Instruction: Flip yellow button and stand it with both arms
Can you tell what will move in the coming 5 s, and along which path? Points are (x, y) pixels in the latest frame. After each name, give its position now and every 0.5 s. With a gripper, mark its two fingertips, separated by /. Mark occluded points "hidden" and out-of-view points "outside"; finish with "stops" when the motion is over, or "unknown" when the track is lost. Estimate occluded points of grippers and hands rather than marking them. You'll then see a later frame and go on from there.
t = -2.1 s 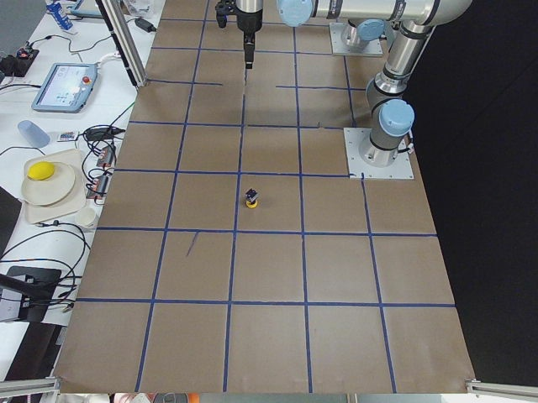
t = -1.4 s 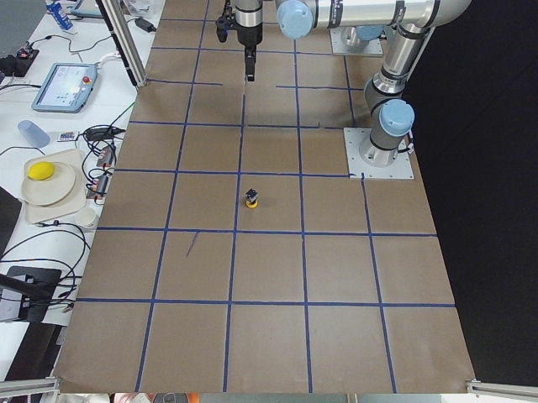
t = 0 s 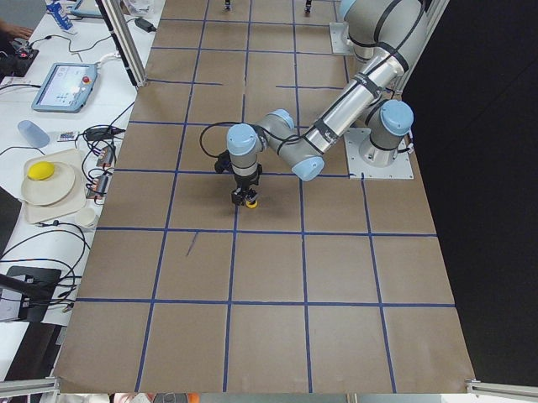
yellow push button with black body: (251, 198) (251, 199) (251, 198) (252, 162) (253, 126) hidden hidden hidden hidden hidden hidden
robot's left gripper: (242, 205)/(255, 186) (245, 206)/(258, 189) (248, 202)/(254, 195) (245, 185)/(252, 177) (252, 135)/(257, 126) (262, 64)/(265, 53) (268, 9)/outside outside outside stops

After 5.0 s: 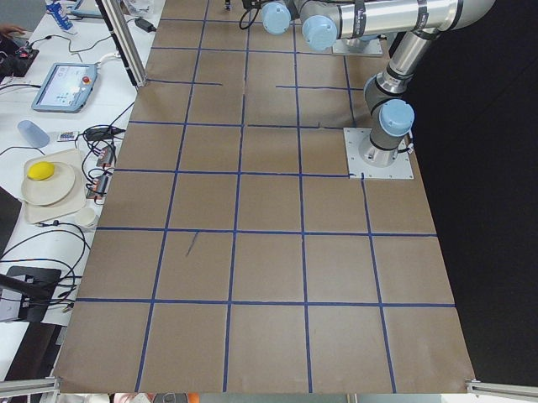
robot's left gripper: outside outside outside outside outside outside (270, 5)/outside (269, 41)/(271, 17) (265, 69)/(268, 49) (242, 75)/(248, 60) (237, 73)/(241, 56)
robot's right gripper: outside outside outside outside outside outside outside outside outside (268, 7)/(263, 3) outside

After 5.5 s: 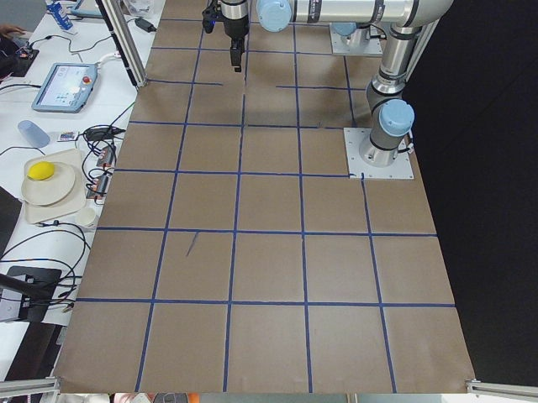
robot's right gripper: outside outside (274, 0)/outside outside outside outside outside outside outside outside outside

